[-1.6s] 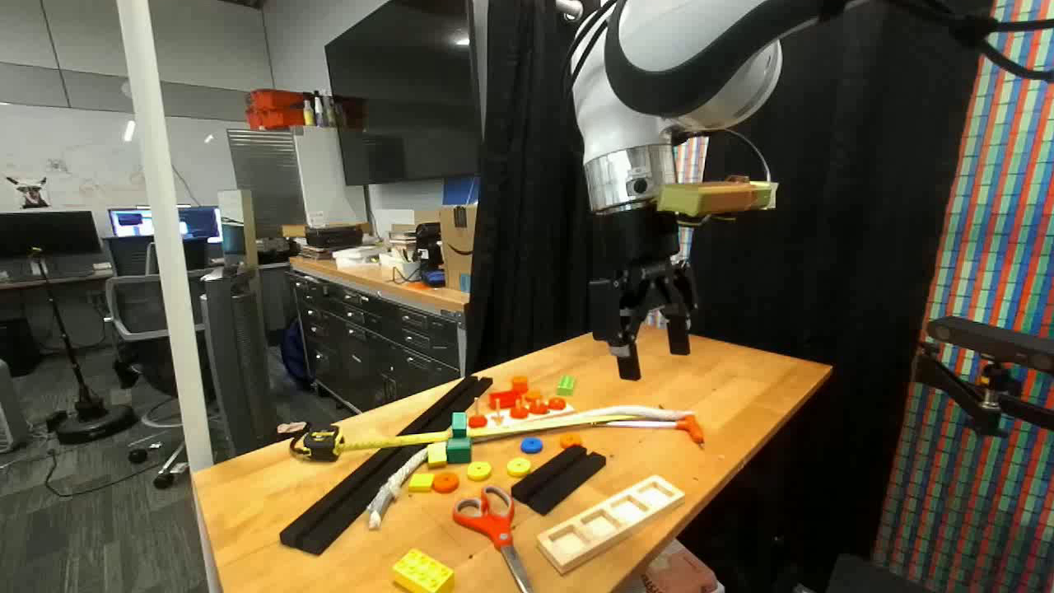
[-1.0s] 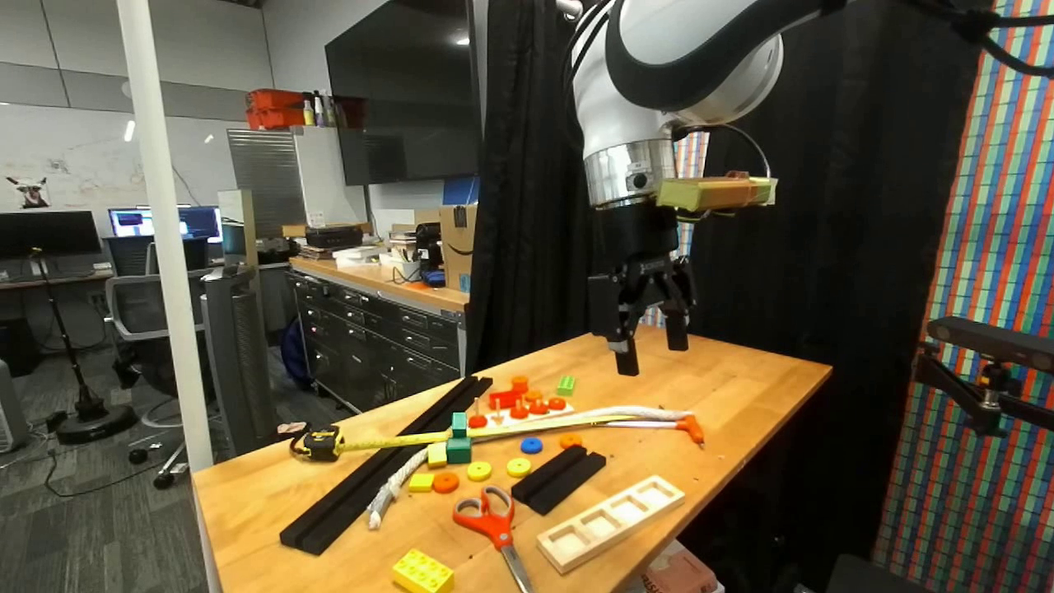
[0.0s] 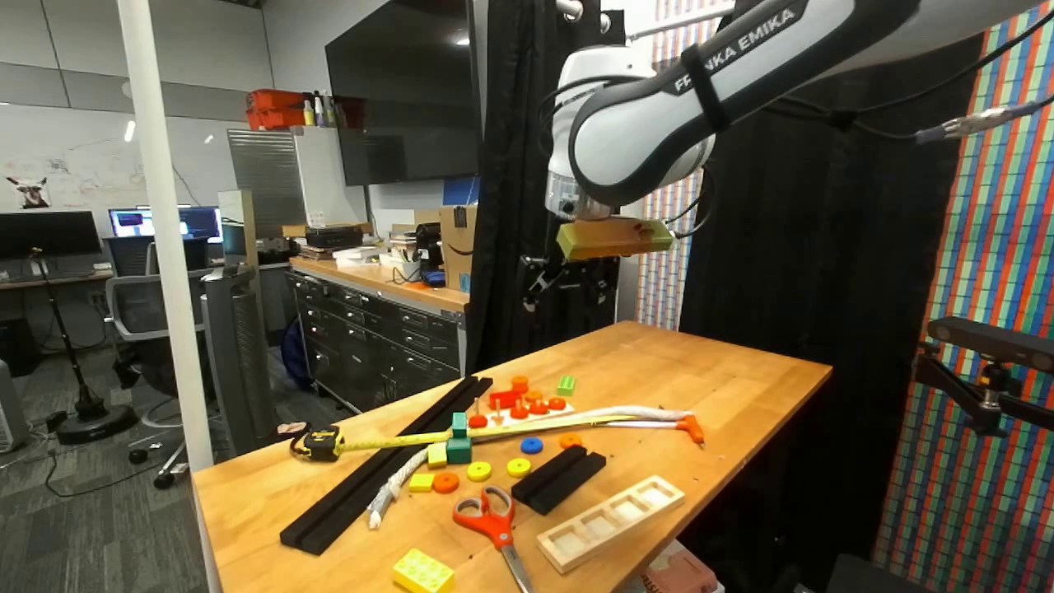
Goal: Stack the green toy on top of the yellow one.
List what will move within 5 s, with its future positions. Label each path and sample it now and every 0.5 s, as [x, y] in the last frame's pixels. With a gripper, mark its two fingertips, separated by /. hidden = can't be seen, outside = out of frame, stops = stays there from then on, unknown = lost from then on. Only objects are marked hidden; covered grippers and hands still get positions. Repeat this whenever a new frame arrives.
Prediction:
green toy brick: [565, 385] [565, 385] [565, 385] [565, 385] [565, 385] [565, 385] [565, 385] [562, 382] [542, 369] [508, 379] [481, 412]
gripper: [588, 314]/[537, 322] [586, 341]/[540, 340] [588, 360]/[546, 355] [582, 374]/[543, 365] [585, 384]/[547, 375] [587, 387]/[549, 379] [583, 389]/[559, 384] [577, 388]/[562, 385] [553, 371]/[538, 369] [516, 375]/[499, 374] [489, 413]/[470, 416]

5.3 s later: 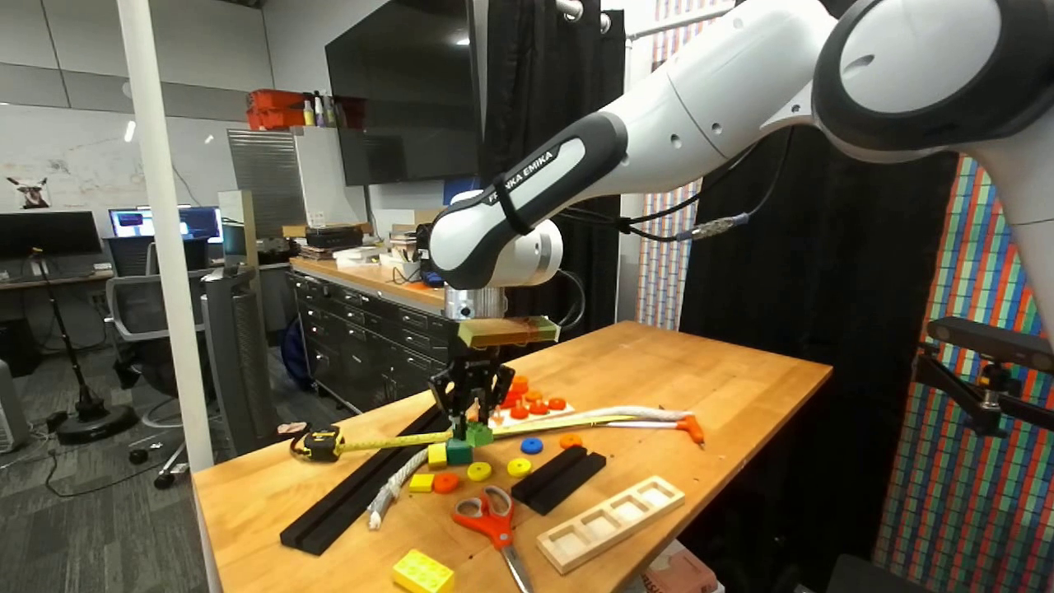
green toy brick: [473, 433] [466, 466] [458, 505] [451, 523] [442, 537] [432, 548] [428, 550] stops
gripper: [483, 431]/[463, 436] [475, 462]/[455, 470] [463, 503]/[444, 515] [457, 517]/[438, 532] [445, 529]/[426, 546] [432, 537]/[413, 555] [429, 539]/[409, 558] stops

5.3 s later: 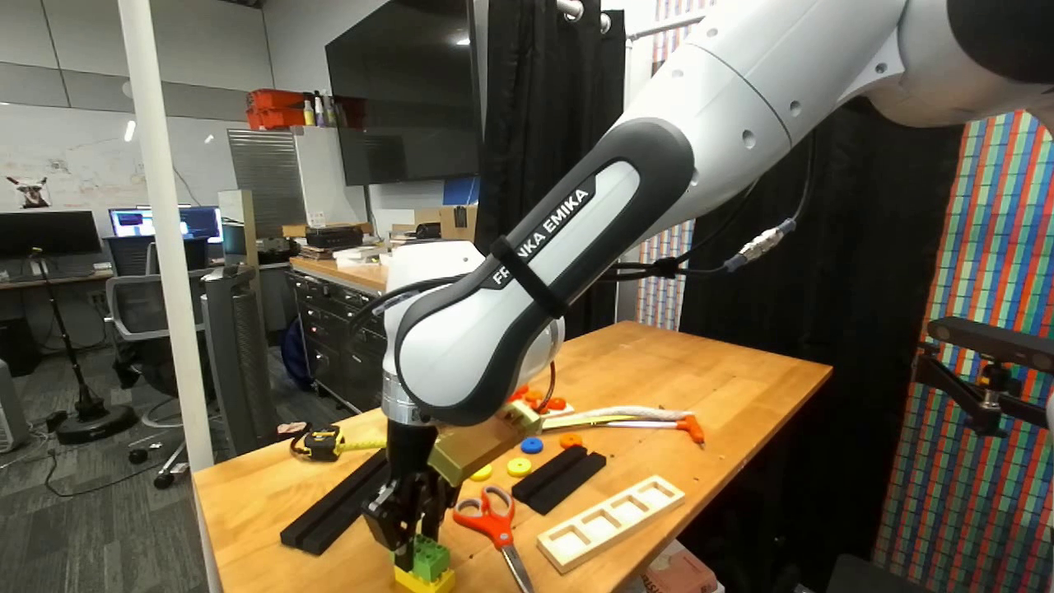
gripper: [425, 545]/[403, 562] [426, 545]/[404, 562] [428, 546]/[405, 563] [431, 547]/[407, 564] [452, 537]/[397, 575] [456, 525]/[396, 566] [486, 429]/[426, 470] [563, 318]/[505, 344] [655, 301]/[602, 319] [668, 331]/[624, 348] [696, 322]/[655, 340]

